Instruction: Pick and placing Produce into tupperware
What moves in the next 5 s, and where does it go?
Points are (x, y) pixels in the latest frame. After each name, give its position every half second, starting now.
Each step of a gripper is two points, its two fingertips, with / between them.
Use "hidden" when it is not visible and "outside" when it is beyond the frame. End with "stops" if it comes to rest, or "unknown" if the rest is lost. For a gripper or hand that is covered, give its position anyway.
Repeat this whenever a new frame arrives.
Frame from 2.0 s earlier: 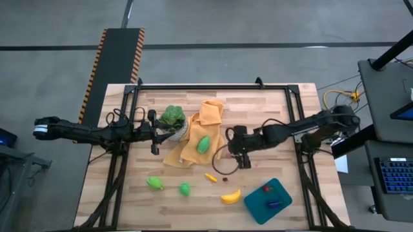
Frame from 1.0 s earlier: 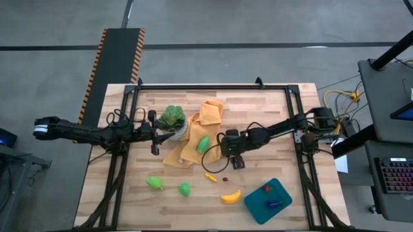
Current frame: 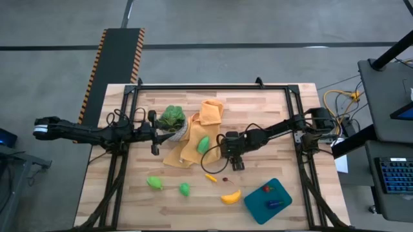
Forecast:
robot's right gripper: (228, 158)/(227, 151) (229, 155)/(229, 153) (234, 155)/(234, 153) (247, 171)/(247, 169) (267, 186)/(267, 184) (273, 191)/(273, 189) (273, 188)/(274, 186) (275, 186)/(276, 183) (273, 187)/(275, 182) (250, 182)/(251, 176) (240, 176)/(241, 167)

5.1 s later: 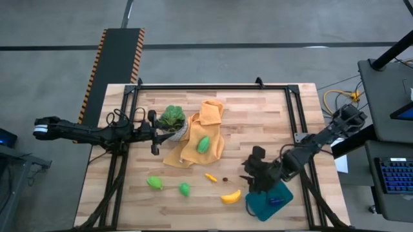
dark red cherry: (225, 180) (225, 180) (225, 180) (225, 180) (225, 180) (225, 180) (225, 181) (224, 183) (224, 185) (242, 186) (260, 187)
robot's right gripper: (240, 175)/(242, 165) (233, 180)/(234, 170) (230, 186)/(230, 176) (230, 183)/(230, 174) (230, 184)/(231, 175) (231, 185)/(231, 177) (231, 183)/(231, 181) (232, 183)/(232, 183) (229, 183)/(229, 183) (254, 187)/(254, 187) (274, 186)/(274, 186)

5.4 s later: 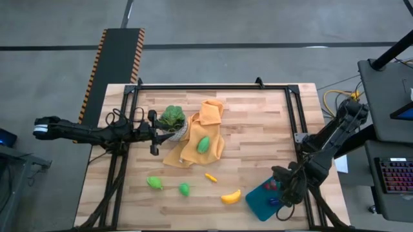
robot's right gripper: (282, 189)/(282, 189) (283, 189)/(283, 189) (282, 189)/(282, 189) (281, 191)/(281, 189) (253, 180)/(257, 171) (244, 183)/(247, 170) (236, 194)/(236, 179) (231, 200)/(229, 183) (233, 207)/(230, 192) (232, 203)/(230, 189) (231, 202)/(229, 188)

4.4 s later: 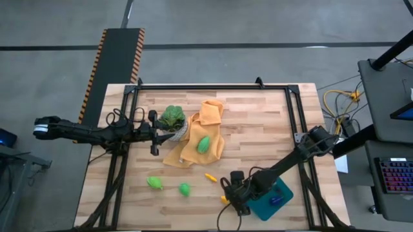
robot's right gripper: (232, 204)/(230, 190) (231, 202)/(229, 188) (231, 198)/(230, 189) (230, 197)/(230, 191) (227, 197)/(226, 190) (235, 191)/(234, 184) (252, 192)/(252, 185) (267, 195)/(268, 188) (273, 192)/(275, 186) stops

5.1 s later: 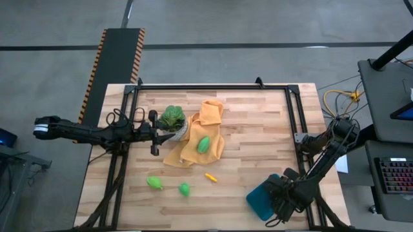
robot's right gripper: (274, 192)/(277, 186) (271, 193)/(276, 184) (251, 189)/(254, 178) (239, 185)/(243, 174) (220, 192)/(219, 181) (213, 173)/(214, 164) (209, 180)/(209, 167) (209, 181)/(209, 170) (210, 179)/(210, 172) (211, 178)/(212, 176) (211, 179)/(211, 178)

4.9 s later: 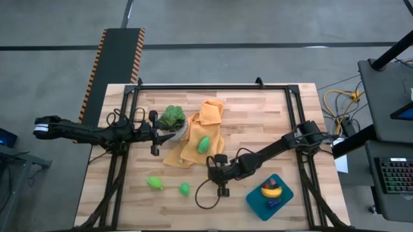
small yellow corn cob: (212, 177) (216, 181) (247, 178) (268, 187) (274, 186) (274, 185) hidden hidden hidden (277, 183) (277, 183)
robot's right gripper: (212, 179)/(212, 179) (215, 180)/(215, 180) (247, 179)/(247, 179) (269, 188)/(269, 187) (275, 186)/(275, 186) (276, 185)/(276, 185) (275, 186)/(276, 183) (253, 190)/(255, 179) (243, 213)/(238, 203) (239, 152)/(237, 144) (259, 150)/(257, 142)

